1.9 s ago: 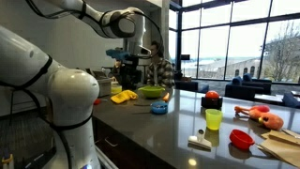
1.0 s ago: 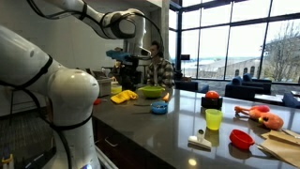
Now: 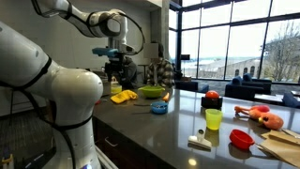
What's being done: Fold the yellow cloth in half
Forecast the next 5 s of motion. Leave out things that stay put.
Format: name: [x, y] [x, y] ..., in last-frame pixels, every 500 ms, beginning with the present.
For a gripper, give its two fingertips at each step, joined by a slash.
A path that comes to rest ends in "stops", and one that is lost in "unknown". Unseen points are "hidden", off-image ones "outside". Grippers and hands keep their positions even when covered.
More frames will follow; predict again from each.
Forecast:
gripper: [122, 86]/[111, 82] [109, 80]/[96, 80] [116, 72]/[104, 74] [116, 72]/[105, 73] [99, 73]/[89, 74] [103, 68]/[96, 72] [102, 69]/[95, 73] [104, 73]/[95, 76] [107, 80]/[99, 83] [109, 86]/[100, 89] [110, 94]/[102, 97]

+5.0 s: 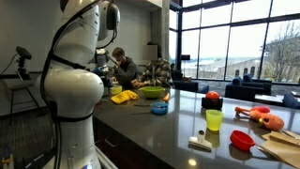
yellow cloth: [124, 97] [124, 97] [124, 97] [124, 97] [124, 97] [125, 97] [125, 97] [125, 97] [122, 98] [118, 99] [116, 99]
gripper: [110, 94]/[102, 97] [115, 96]/[107, 97] [115, 93]/[108, 94] [117, 95]/[111, 96] [117, 97]/[112, 98] [120, 99]/[115, 100] [123, 102]/[118, 101] [121, 102]/[119, 101] [114, 102]/[113, 102] [108, 100]/[108, 99] [103, 95]/[102, 94]

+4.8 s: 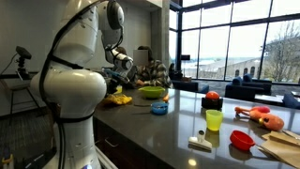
gripper: [105, 98]/[104, 97] [103, 93]/[102, 92] [103, 90]/[102, 90] [105, 91]/[105, 90] [109, 92]/[109, 92] [114, 93]/[114, 92] [116, 88]/[116, 87] [115, 89]/[115, 88] [114, 93]/[114, 92] [118, 94]/[118, 94] [119, 94]/[120, 93]

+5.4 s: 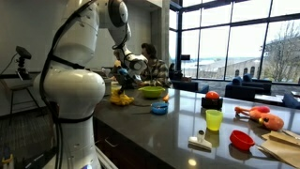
gripper: [119, 94]/[119, 94] [120, 95]/[120, 95] [123, 95]/[123, 95] [124, 96]/[125, 95] [124, 96]/[127, 93] [124, 95]/[127, 92] [121, 94]/[124, 91] [119, 88]/[121, 85] [115, 85]/[113, 82] [127, 77]/[123, 74] [141, 74]/[135, 71]

